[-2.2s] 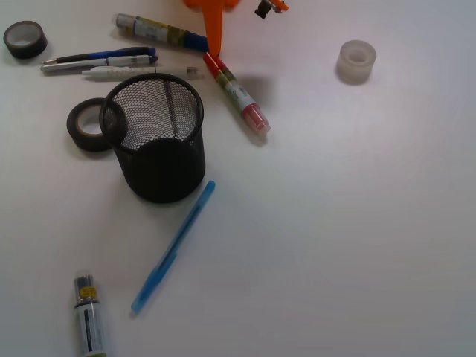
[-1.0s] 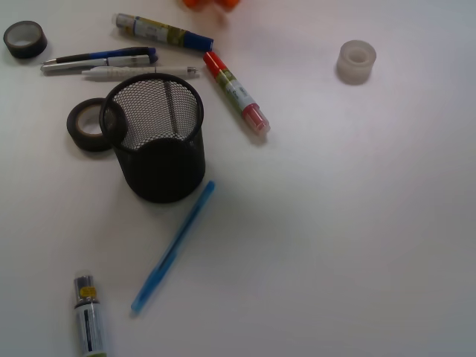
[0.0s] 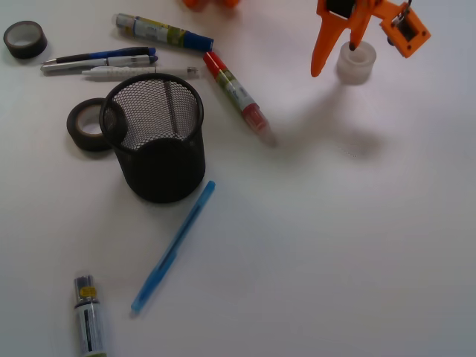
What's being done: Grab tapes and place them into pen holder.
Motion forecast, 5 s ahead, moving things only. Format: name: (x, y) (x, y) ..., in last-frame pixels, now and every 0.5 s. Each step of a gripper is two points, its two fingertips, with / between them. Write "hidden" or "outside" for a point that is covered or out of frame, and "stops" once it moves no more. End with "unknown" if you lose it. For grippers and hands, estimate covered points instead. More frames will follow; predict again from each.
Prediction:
clear tape roll: (356, 61) (364, 61) (373, 62) (361, 56) (267, 27) (188, 17) (171, 82) (154, 147) (151, 160) stops
orange gripper: (314, 76)/(353, 49) (333, 76)/(362, 53) (352, 76)/(371, 58) (367, 77)/(378, 61) outside outside outside (97, 65)/(145, 68) (88, 77)/(107, 75) (77, 92)/(59, 82) (82, 109)/(50, 97)

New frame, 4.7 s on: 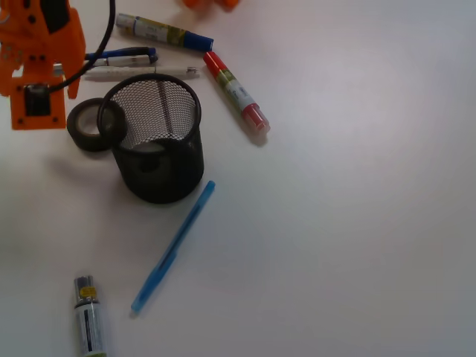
clear tape roll: (151, 161) (151, 161) (151, 161) (151, 161) (151, 161) (149, 162) (152, 163) (156, 166) (158, 170) stops
large black tape roll: (96, 125) (96, 125) (96, 125) (100, 126) (45, 100) (66, 58) (131, 58) (186, 89) (172, 106) (172, 134) (171, 157)
orange gripper: (72, 98)/(40, 86) (88, 117)/(56, 105) (98, 125)/(68, 115) (88, 133)/(74, 124) (30, 99)/(19, 95) (35, 60)/(46, 52) (98, 67)/(117, 55) (160, 107)/(176, 91) (119, 101)/(131, 83) (62, 66)/(58, 51) (17, 38)/(0, 26)

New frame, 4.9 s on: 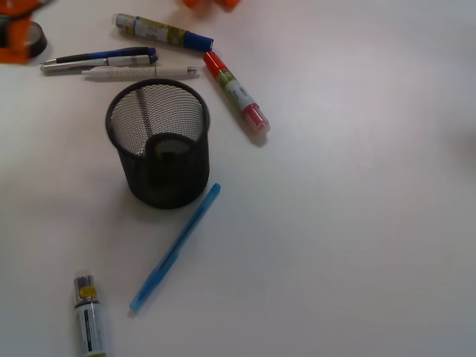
small black tape roll: (25, 39) (25, 39) (25, 39) (22, 35) (13, 24) (5, 13) (30, 12) (129, 68) (154, 117) (146, 119) (163, 123)
orange gripper: (16, 39)/(0, 26) (19, 38)/(0, 28) (21, 37)/(0, 29) (22, 36)/(0, 30) outside outside (11, 18)/(29, 7) (103, 81)/(117, 67) (133, 131)/(153, 110) (97, 135)/(146, 109) (105, 131)/(167, 102)

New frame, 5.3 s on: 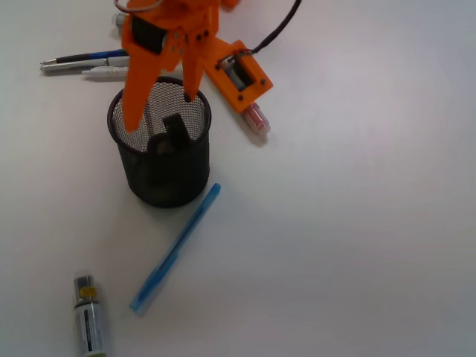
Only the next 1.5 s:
orange gripper: (129, 132)/(188, 100) outside outside (180, 42)/(232, 6)

